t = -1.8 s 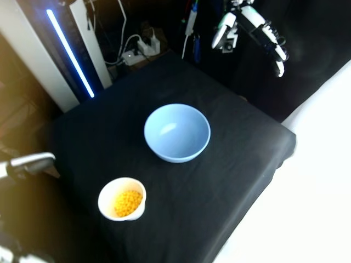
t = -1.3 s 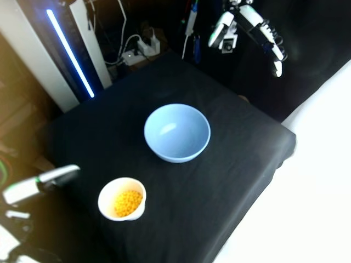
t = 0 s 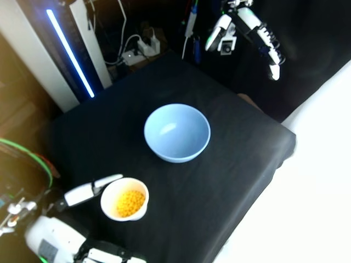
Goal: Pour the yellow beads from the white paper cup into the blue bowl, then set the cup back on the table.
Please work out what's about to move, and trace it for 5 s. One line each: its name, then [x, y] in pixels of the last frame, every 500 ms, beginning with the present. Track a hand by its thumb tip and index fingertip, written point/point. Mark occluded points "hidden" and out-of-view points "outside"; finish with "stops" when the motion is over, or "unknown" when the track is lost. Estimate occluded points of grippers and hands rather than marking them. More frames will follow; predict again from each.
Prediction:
white paper cup: [125, 199] [125, 199] [125, 199] [127, 196] [131, 187] [135, 179] [139, 167] [143, 158] [152, 148] [159, 141] [162, 140]
yellow beads: [131, 203] [131, 203] [131, 203] [131, 200] [134, 193] [136, 187] hidden hidden hidden hidden hidden
left robot hand: [122, 176]/[145, 261] [130, 170]/[157, 249] [132, 164]/[162, 238] [135, 160]/[163, 225] [140, 157]/[165, 206] [145, 154]/[166, 188] [147, 142]/[173, 174] [150, 135]/[173, 163] [154, 128]/[184, 155] [156, 124]/[193, 147] [156, 123]/[196, 144]
right robot hand: [207, 50]/[275, 79] [205, 52]/[273, 81] [204, 54]/[270, 84] [204, 55]/[269, 85] [204, 55]/[267, 86] [204, 56]/[265, 86] [205, 57]/[265, 87] [204, 58]/[265, 86] [203, 59]/[264, 87] stops

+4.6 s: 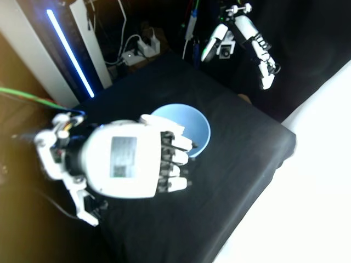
white paper cup: [160, 140] [162, 140] [164, 140] [166, 140] [147, 162] [127, 185] [120, 194] [120, 196] [116, 191] [114, 192] [111, 192]
left robot hand: [156, 123]/[195, 145] [156, 123]/[197, 143] [157, 124]/[198, 142] [158, 124]/[200, 140] [149, 141]/[182, 164] [141, 159]/[165, 188] [137, 167]/[163, 204] [137, 169]/[171, 214] [127, 145]/[166, 206] [125, 147]/[169, 221] [123, 151]/[165, 225]
right robot hand: [203, 60]/[264, 88] [202, 61]/[263, 89] [201, 62]/[262, 90] [200, 62]/[261, 91] [201, 63]/[262, 91] [201, 64]/[262, 91] [201, 64]/[263, 91] [201, 64]/[263, 91] [201, 65]/[262, 91] [201, 65]/[262, 91] [200, 66]/[259, 93]

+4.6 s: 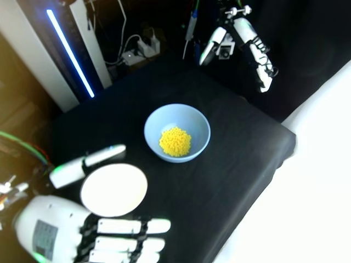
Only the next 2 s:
white paper cup: [114, 192] [111, 192] [110, 190] [124, 184] [133, 173]
left robot hand: [124, 148]/[169, 225] [122, 151]/[163, 226] [121, 153]/[159, 223] [121, 152]/[157, 221] [119, 149]/[156, 221]
right robot hand: [201, 65]/[262, 91] [200, 66]/[258, 93] [199, 68]/[255, 96] [198, 70]/[252, 98] [198, 70]/[252, 98]

